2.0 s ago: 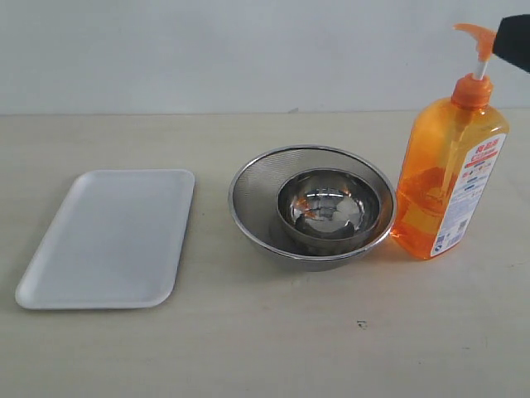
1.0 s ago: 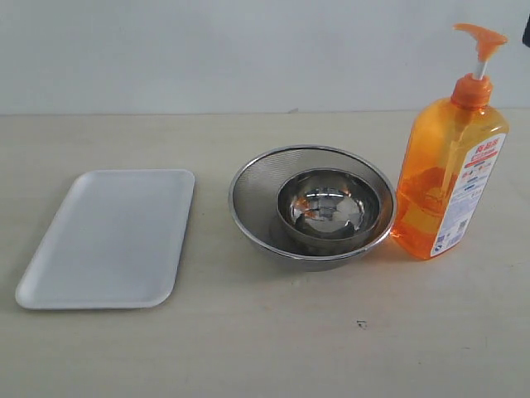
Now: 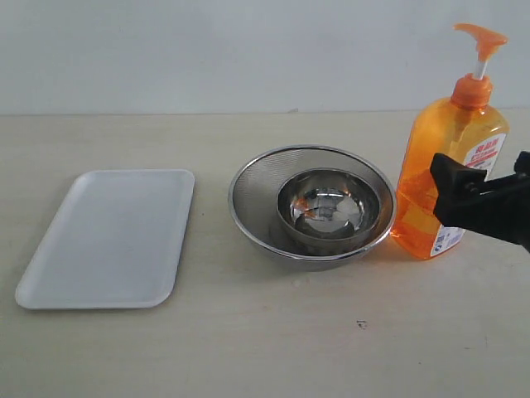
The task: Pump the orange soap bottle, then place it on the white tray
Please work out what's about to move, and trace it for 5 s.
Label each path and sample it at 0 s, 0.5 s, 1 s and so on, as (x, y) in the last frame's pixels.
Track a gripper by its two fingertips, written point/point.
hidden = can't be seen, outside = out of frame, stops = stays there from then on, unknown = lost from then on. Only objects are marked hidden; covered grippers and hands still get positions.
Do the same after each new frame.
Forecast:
orange soap pump bottle: (451, 161) (451, 160) (452, 159) (453, 157) (451, 153) (455, 152) (460, 150) (459, 147) (452, 145) (450, 152) (456, 162)
robot's right gripper: (437, 160)/(514, 157) (429, 156)/(503, 157) (445, 159)/(482, 158) (405, 164)/(490, 162) (395, 155)/(476, 162) (419, 147)/(503, 162) (412, 139)/(494, 154) (403, 142)/(482, 158) (417, 142)/(474, 152) (413, 154)/(469, 158) (420, 170)/(476, 170)

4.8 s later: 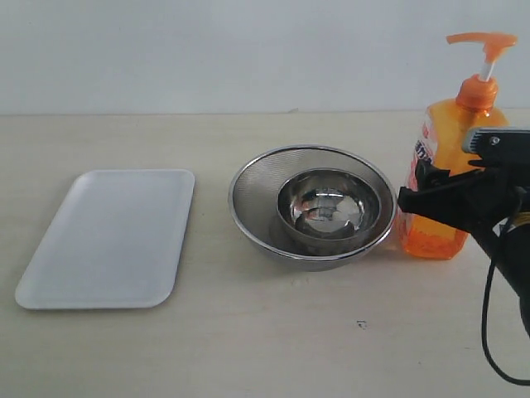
orange soap pump bottle: (456, 162) (456, 162) (455, 162) (456, 162) (460, 162) (447, 163) (444, 164) stops
robot's right gripper: (421, 168)/(477, 169) (403, 173)/(483, 173) (411, 154)/(496, 161) (422, 157)/(477, 158) (425, 162)/(482, 149) (410, 168)/(463, 144) (408, 169)/(460, 144) stops

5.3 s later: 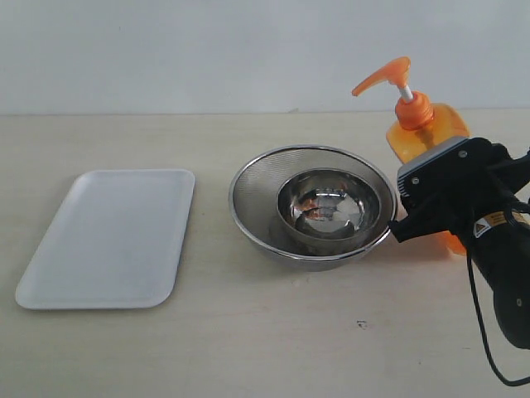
robot's left gripper: outside (119, 38)/(122, 38) (252, 55)/(254, 56) (362, 31)/(365, 31) (385, 60)/(388, 61) (387, 61)/(390, 62) (394, 71)/(397, 73) (407, 85)/(410, 86) (407, 87)/(410, 88) (409, 83)/(412, 84) (380, 5)/(383, 6)
robot's right gripper: (408, 173)/(458, 145) (407, 173)/(456, 145) (406, 173)/(456, 145) (401, 173)/(450, 144) (401, 174)/(449, 144) (400, 174)/(449, 144) (403, 174)/(452, 144) (410, 174)/(460, 146) (410, 175)/(459, 146) (409, 176)/(458, 146) (393, 177)/(440, 146)

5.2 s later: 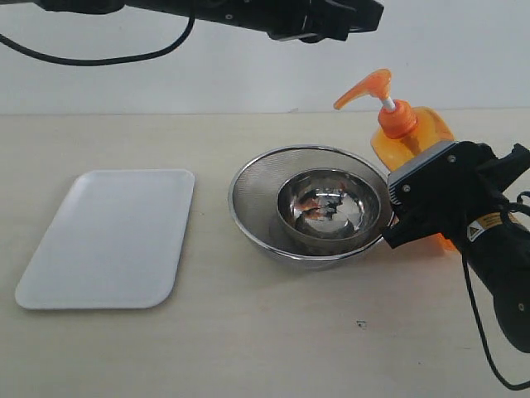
orange soap pump bottle: (432, 167) (437, 167) (442, 168) (452, 171) (452, 169) (450, 165) (448, 162) (457, 158) stops
robot's left gripper: (379, 14)/(382, 15) (381, 72)/(384, 73) (389, 82)/(391, 83) (401, 92)/(404, 93) (398, 82)/(401, 84) (361, 26)/(364, 27) outside outside outside outside outside
robot's right gripper: (393, 177)/(440, 146) (396, 177)/(443, 146) (402, 176)/(450, 146) (412, 177)/(461, 148) (408, 177)/(457, 148) (395, 175)/(443, 145) (406, 166)/(459, 145) (415, 160)/(472, 148) stops

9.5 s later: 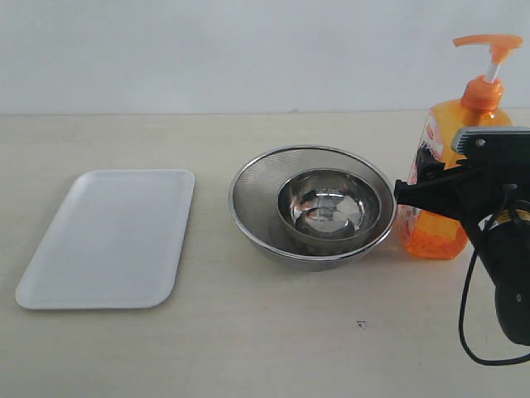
orange soap pump bottle: (460, 162) (460, 162) (460, 162) (460, 162) (460, 162) (460, 162) (456, 148) (432, 86) (352, 42) (190, 56) (115, 113)
robot's right gripper: (420, 156)/(475, 156) (419, 156)/(475, 156) (419, 156)/(475, 156) (419, 156)/(475, 156) (419, 156)/(475, 156) (419, 156)/(475, 156) (422, 138)/(479, 136) (391, 73)/(451, 63) (312, 11)/outside (143, 41)/(203, 18) (61, 113)/(116, 93)

